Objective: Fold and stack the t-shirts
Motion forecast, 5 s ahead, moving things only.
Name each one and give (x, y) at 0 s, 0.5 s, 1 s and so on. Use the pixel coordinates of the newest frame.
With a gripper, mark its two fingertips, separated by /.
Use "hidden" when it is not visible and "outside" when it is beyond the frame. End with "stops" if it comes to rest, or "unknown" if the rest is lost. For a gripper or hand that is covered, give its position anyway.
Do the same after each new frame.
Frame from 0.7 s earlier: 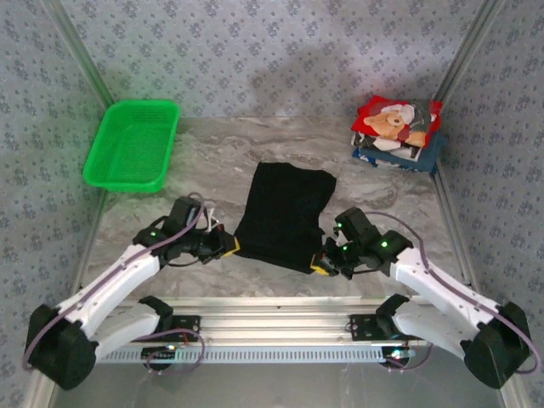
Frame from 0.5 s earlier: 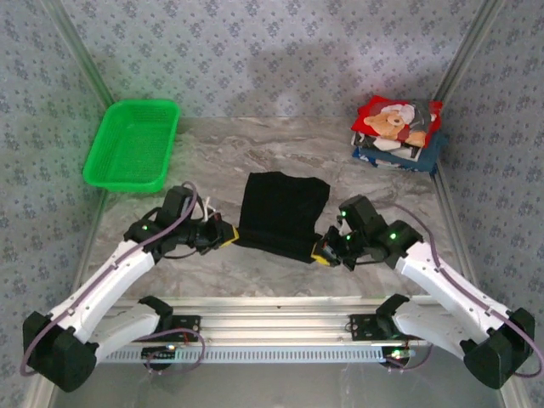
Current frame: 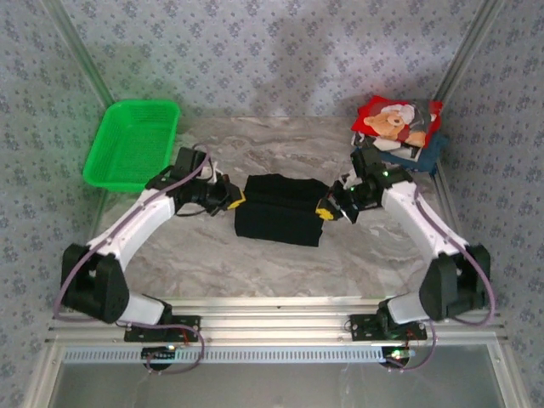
black t-shirt: (281, 210) (282, 203) (282, 197) (282, 196) (281, 195) (282, 193) (307, 154) (339, 121) (371, 113) (398, 113) (399, 118)
robot's left gripper: (242, 199)/(242, 199) (248, 184)/(248, 184) (240, 181)/(251, 171) (226, 165)/(244, 149) (198, 176)/(218, 161) (176, 186)/(197, 169) (176, 183)/(198, 167) (178, 180)/(199, 164) (180, 184)/(202, 168) (183, 182)/(205, 167) (174, 189)/(198, 174)
robot's right gripper: (319, 212)/(319, 213) (318, 189)/(319, 189) (324, 179)/(331, 187) (322, 183)/(339, 194) (302, 193)/(321, 198) (306, 194)/(307, 194) (316, 135)/(318, 134) (346, 106)/(348, 106) (386, 90)/(388, 90) (424, 100)/(430, 103) (419, 114)/(450, 125)

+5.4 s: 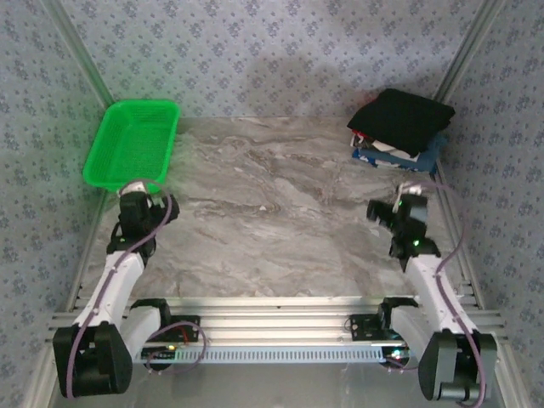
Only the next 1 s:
robot's left gripper: (139, 211)/(168, 199) (150, 207)/(179, 201) (154, 199)/(183, 196)
robot's right gripper: (376, 201)/(408, 208) (367, 203)/(396, 207) (363, 195)/(391, 197)

